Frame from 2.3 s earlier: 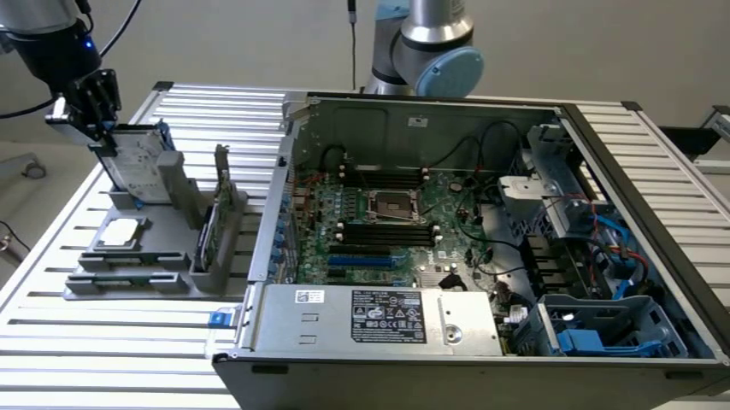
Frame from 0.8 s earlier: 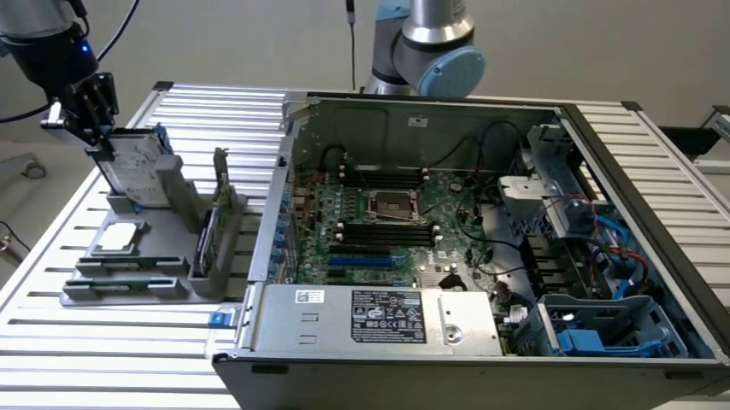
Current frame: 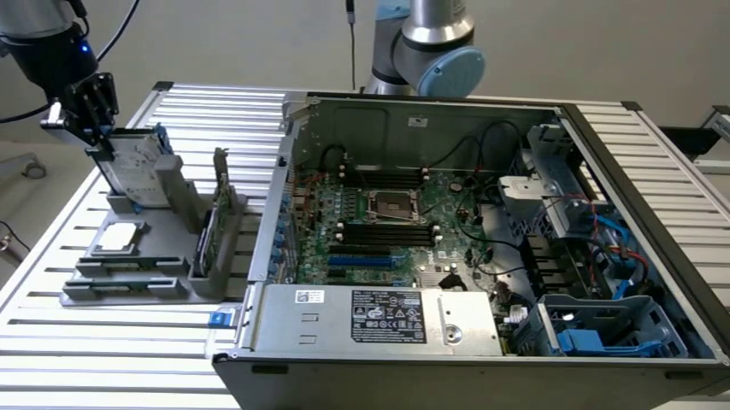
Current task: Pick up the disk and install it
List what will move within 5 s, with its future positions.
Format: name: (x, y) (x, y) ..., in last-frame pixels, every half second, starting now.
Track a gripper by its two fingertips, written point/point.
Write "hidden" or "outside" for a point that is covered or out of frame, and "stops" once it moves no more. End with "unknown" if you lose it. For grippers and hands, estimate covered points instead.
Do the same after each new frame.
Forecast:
hard disk in blue caddy: (139, 170) (139, 170) (137, 167) (133, 158) (129, 148) (125, 135) (123, 120) (122, 104) (129, 90) (134, 82) (135, 81)
gripper: (117, 154)/(111, 164) (117, 154)/(111, 164) (116, 152)/(110, 162) (110, 141)/(103, 151) (103, 129)/(96, 139) (96, 115)/(88, 125) (89, 101)/(81, 111) (91, 86)/(83, 96) (101, 71)/(93, 80) (109, 57)/(101, 67) (106, 60)/(98, 70)

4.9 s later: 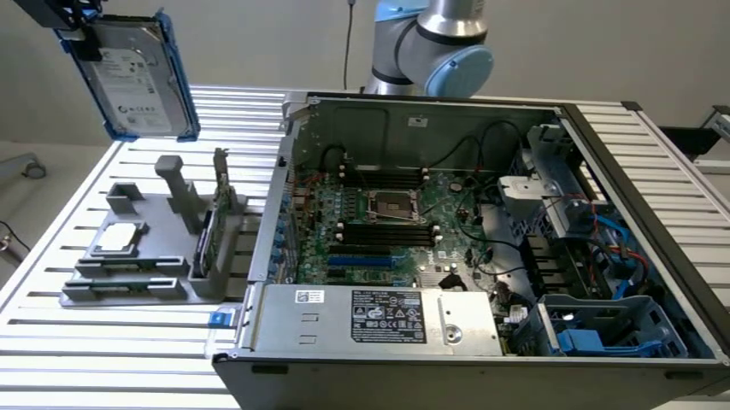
hard disk in blue caddy: (135, 80) (136, 88) (143, 89) (159, 82) (174, 75) (190, 68) (206, 63) (229, 64) (251, 66) (274, 67) (297, 68)
gripper: (107, 58)/(99, 68) (101, 67)/(92, 78) (112, 72)/(104, 83) (130, 71)/(122, 82) (144, 59)/(136, 70) (158, 46)/(151, 57) (175, 36)/(168, 47) (196, 35)/(190, 46) (219, 38)/(214, 49) (242, 40)/(238, 51) (265, 42)/(263, 54)

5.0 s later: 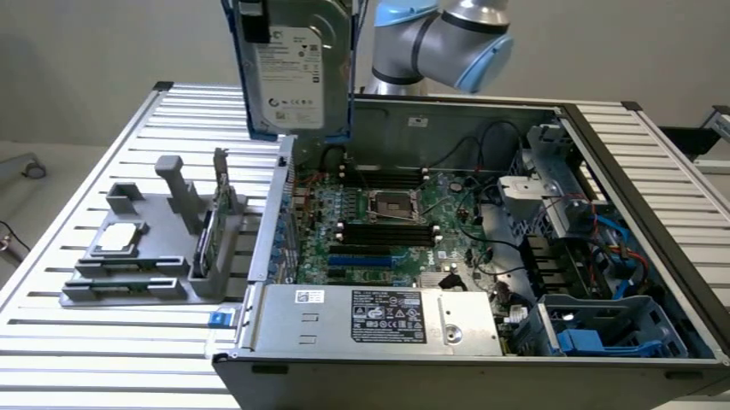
hard disk in blue caddy: (297, 68) (318, 72) (339, 75) (354, 83) (364, 94) (374, 104) (384, 115) (404, 126) (430, 138) (460, 149) (490, 158)
gripper: (265, 42)/(263, 54) (289, 45)/(287, 57) (310, 51)/(309, 63) (325, 58)/(324, 71) (336, 67)/(337, 81) (340, 80)/(341, 95) (347, 94)/(348, 110) (363, 104)/(365, 122) (386, 114)/(389, 133) (415, 125)/(420, 145) (441, 135)/(447, 156)

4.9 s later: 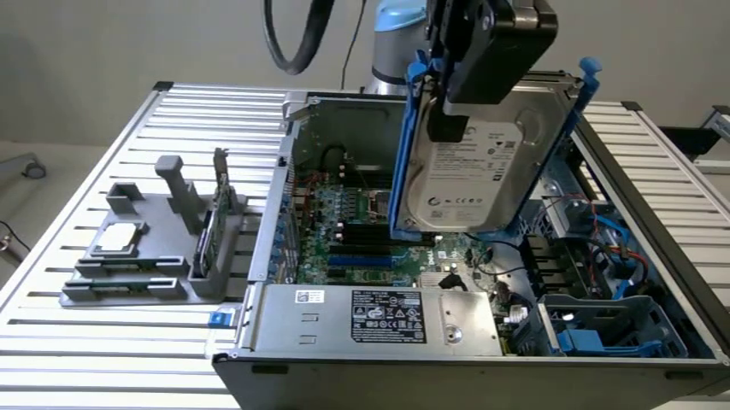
hard disk in blue caddy: (485, 156) (513, 168) (542, 180) (573, 192) (601, 205) (627, 216) (650, 231) (664, 246) (668, 257) (663, 266) (658, 272)
gripper: (435, 133)/(442, 154) (462, 143)/(470, 165) (490, 154)/(499, 176) (518, 165)/(530, 188) (547, 177)/(561, 201) (577, 190)/(592, 215) (607, 205)/(624, 231) (635, 220)/(654, 247) (643, 230)/(662, 256) (639, 237)/(657, 264) (635, 243)/(652, 270)

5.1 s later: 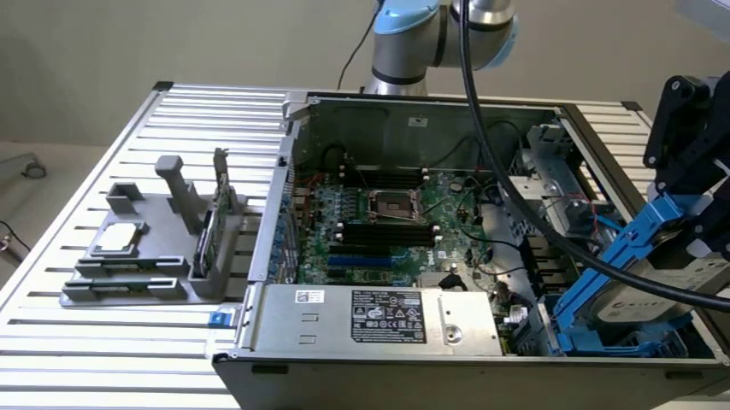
hard disk in blue caddy: (657, 273) (655, 273) (653, 272) (652, 271) (650, 270) (648, 272) (645, 275) (642, 278) stops
gripper: (635, 244)/(652, 270) (633, 245)/(650, 271) (633, 244)/(650, 270) (632, 242)/(648, 267) (630, 239)/(646, 265) (628, 241)/(643, 267) (625, 244)/(641, 269) (621, 248)/(635, 273) stops

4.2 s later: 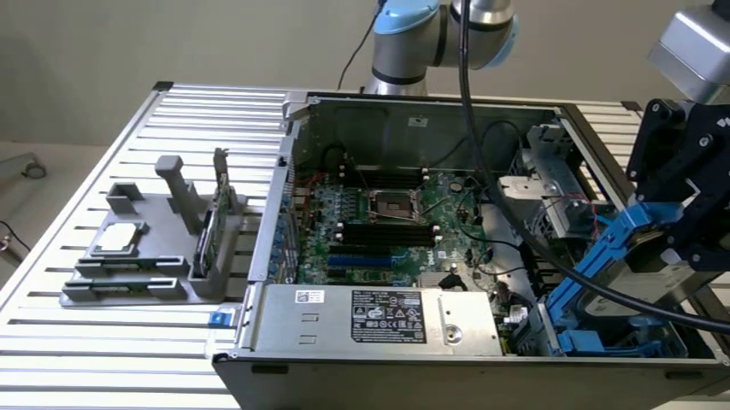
gripper: (618, 249)/(632, 274) (620, 247)/(634, 272) (618, 245)/(632, 270) (623, 238)/(638, 262) (624, 236)/(639, 261) (626, 235)/(641, 260) (631, 235)/(646, 261) (634, 243)/(650, 269) (632, 246)/(648, 273) stops

